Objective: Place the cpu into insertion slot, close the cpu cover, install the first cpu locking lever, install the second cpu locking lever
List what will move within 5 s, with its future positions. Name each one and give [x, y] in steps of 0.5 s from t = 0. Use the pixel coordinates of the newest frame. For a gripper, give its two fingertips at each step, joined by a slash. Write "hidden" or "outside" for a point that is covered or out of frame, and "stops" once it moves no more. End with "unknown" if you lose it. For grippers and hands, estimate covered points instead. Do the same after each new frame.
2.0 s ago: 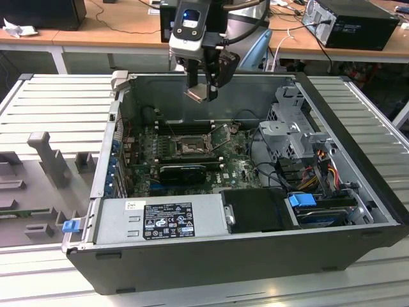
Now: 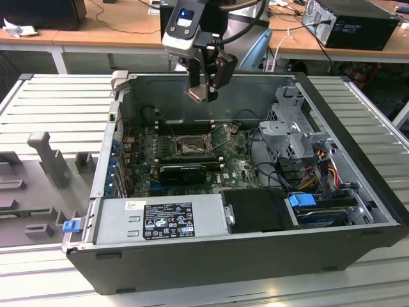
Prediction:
square CPU chip: [201, 93] [201, 93] [201, 93] [201, 93] [201, 93] [201, 94] [201, 96] [202, 98] [202, 100] [202, 102] [202, 105]
gripper: [210, 101]/[196, 90] [210, 102]/[196, 90] [210, 102]/[197, 90] [210, 102]/[197, 90] [210, 102]/[198, 90] [210, 103]/[198, 91] [209, 105]/[199, 92] [208, 108]/[200, 94] [208, 112]/[200, 98] stops

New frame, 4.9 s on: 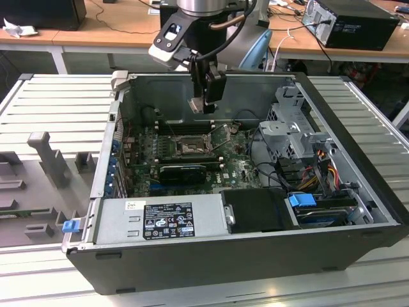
square CPU chip: [202, 104] [202, 106] [201, 107] [201, 108] [201, 109] [201, 110] [201, 111] [201, 112] [201, 113] stops
gripper: [208, 114]/[200, 101] [208, 115]/[200, 102] [207, 117]/[200, 103] [207, 118]/[200, 104] [207, 119]/[200, 105] [207, 119]/[200, 106] [207, 120]/[200, 107] [207, 121]/[200, 108] [207, 122]/[200, 108] stops

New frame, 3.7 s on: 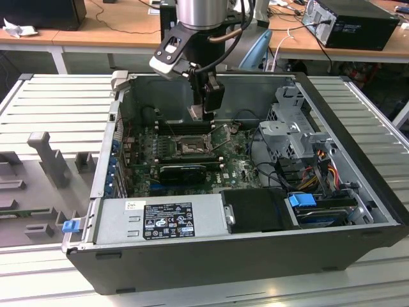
square CPU chip: [201, 112] [201, 113] [201, 115] [200, 116] [200, 117] [200, 118] [200, 119] [200, 120] stops
gripper: [207, 121]/[200, 108] [207, 122]/[199, 109] [207, 124]/[199, 110] [207, 125]/[199, 112] [206, 126]/[199, 113] [206, 127]/[199, 114] [206, 128]/[199, 115] stops

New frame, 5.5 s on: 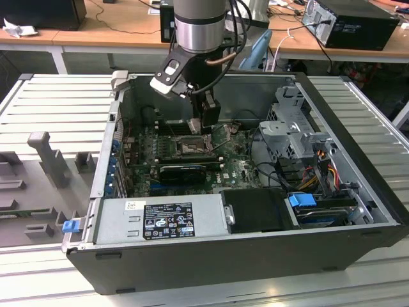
square CPU chip: [199, 125] [199, 128] [199, 131] [199, 133] [199, 134] [199, 135] [199, 136] [199, 137] [198, 137] stops
gripper: [205, 135]/[199, 121] [204, 139]/[200, 125] [204, 141]/[200, 127] [204, 142]/[200, 128] [204, 143]/[200, 129] [204, 144]/[199, 130] [203, 145]/[199, 131] [203, 146]/[199, 132] [203, 148]/[200, 134] [202, 146]/[199, 133] [198, 148]/[195, 134]

